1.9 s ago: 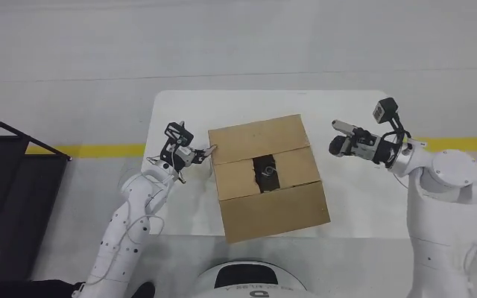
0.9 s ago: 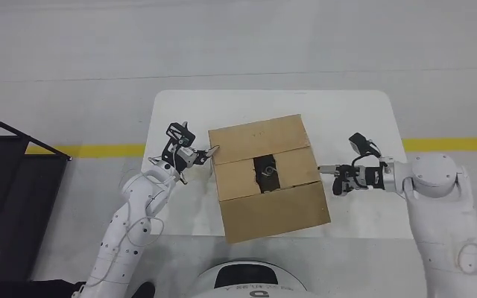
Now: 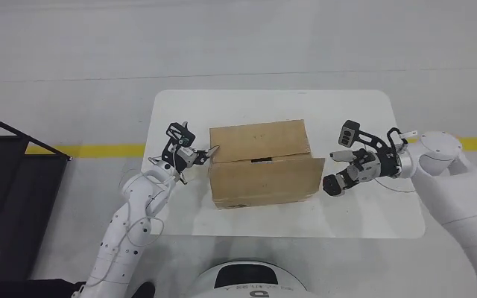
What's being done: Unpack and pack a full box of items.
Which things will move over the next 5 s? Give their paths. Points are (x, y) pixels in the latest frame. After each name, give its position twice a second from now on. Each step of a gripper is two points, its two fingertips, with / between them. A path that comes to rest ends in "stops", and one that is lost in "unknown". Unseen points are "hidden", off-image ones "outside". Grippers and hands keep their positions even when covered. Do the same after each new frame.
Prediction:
brown cardboard box: (263, 164) (259, 165) (252, 161) (250, 159) (250, 159) (250, 159) (254, 159) (258, 159) (267, 161) (273, 162) (274, 162)
robot's left gripper: (184, 124)/(219, 149) (184, 124)/(219, 149) (180, 123)/(216, 146) (140, 127)/(183, 142) (150, 131)/(189, 146) (163, 123)/(200, 141) (174, 115)/(210, 135) (177, 116)/(213, 136) (188, 114)/(222, 136) (198, 115)/(231, 140) (202, 115)/(233, 141)
robot's right gripper: (332, 154)/(324, 189) (319, 147)/(313, 176) (304, 135)/(302, 162) (311, 146)/(298, 168) (283, 150)/(280, 169) (275, 131)/(280, 151) (286, 125)/(290, 146) (286, 125)/(290, 146) (286, 125)/(290, 146) (306, 130)/(301, 152) (321, 134)/(316, 158)

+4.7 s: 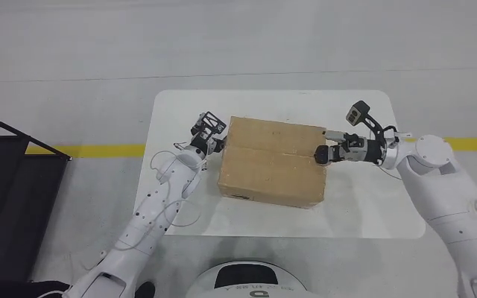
clear packing tape strip: hidden (226, 152) (225, 153) (225, 153) (225, 153) (225, 153) (225, 152) (223, 150) (222, 148) (217, 139) (217, 134)
robot's left gripper: (199, 115)/(231, 140) (198, 112)/(230, 136) (180, 116)/(214, 137) (195, 141)/(219, 174) (188, 137)/(216, 164) (197, 142)/(223, 172) (199, 133)/(225, 162) (200, 128)/(226, 156) (204, 128)/(230, 157) (192, 114)/(222, 143) (197, 110)/(227, 143)
robot's right gripper: (324, 132)/(314, 155) (317, 136)/(315, 159) (307, 137)/(310, 160) (300, 133)/(305, 156) (295, 132)/(301, 156) stops

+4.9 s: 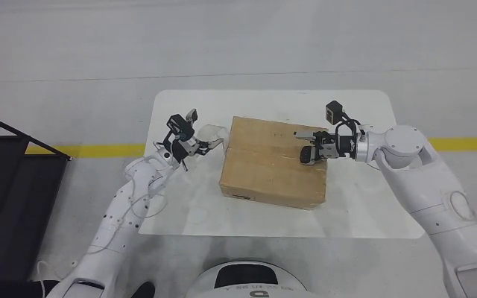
clear packing tape strip: (214, 133) (227, 137) (244, 150) (255, 175) (254, 185) (251, 183) (247, 181) (247, 180) (250, 180) stops
robot's left gripper: (194, 110)/(224, 141) (207, 105)/(236, 141) (237, 105)/(264, 148) (248, 107)/(279, 157) (159, 105)/(201, 130) (188, 113)/(222, 139) (204, 116)/(234, 145) (211, 116)/(239, 147) (215, 118)/(243, 151) stops
robot's right gripper: (295, 132)/(301, 156) (295, 132)/(301, 156) (295, 132)/(301, 156) (295, 132)/(301, 156) (295, 132)/(301, 156) (295, 132)/(301, 156) (295, 132)/(301, 156) (295, 132)/(301, 156) (293, 132)/(298, 156) (298, 127)/(298, 149) (273, 138)/(295, 148)

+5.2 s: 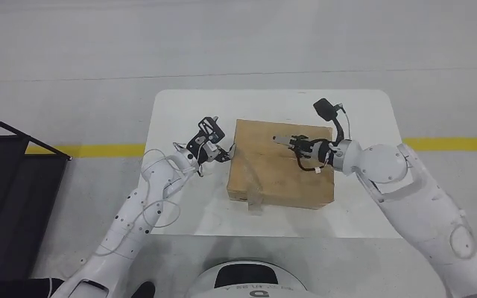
clear packing tape strip: (253, 180) (253, 180) (253, 180) (254, 180) (258, 175) (265, 169) (274, 164) (275, 164) (277, 161) (281, 157) (285, 153)
robot's right gripper: (273, 138)/(297, 147) (247, 169)/(283, 158) (232, 177)/(271, 158) (231, 163)/(274, 149) (238, 151)/(283, 144) (252, 140)/(299, 140) (282, 132)/(329, 144) (274, 156)/(319, 158) (268, 162)/(315, 159) (292, 149)/(338, 160) (326, 141)/(366, 167)

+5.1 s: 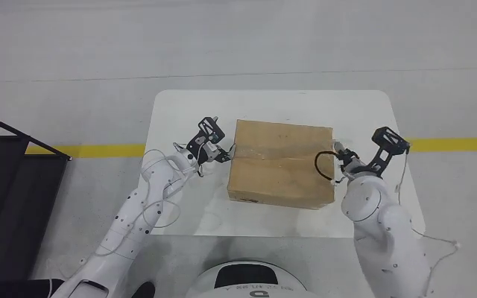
robot's right gripper: (335, 141)/(373, 170) (374, 147)/(395, 187) (357, 143)/(372, 177) (334, 147)/(345, 172) (341, 155)/(342, 157) (347, 162)/(347, 162) (344, 156)/(344, 157) (344, 157)/(344, 157) (343, 159)/(343, 159) (339, 161)/(340, 161) (337, 163)/(338, 163)

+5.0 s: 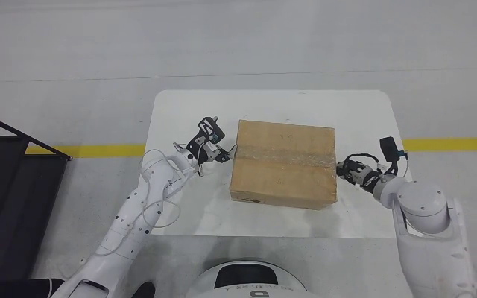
robot's right gripper: (337, 163)/(338, 163) (337, 163)/(338, 164) (342, 152)/(350, 169) (377, 135)/(375, 171) (328, 133)/(321, 159) (290, 147)/(290, 147) (240, 154)/(241, 154) (240, 145)/(240, 145) (236, 143)/(236, 143) (244, 147)/(244, 147) (254, 143)/(255, 143)

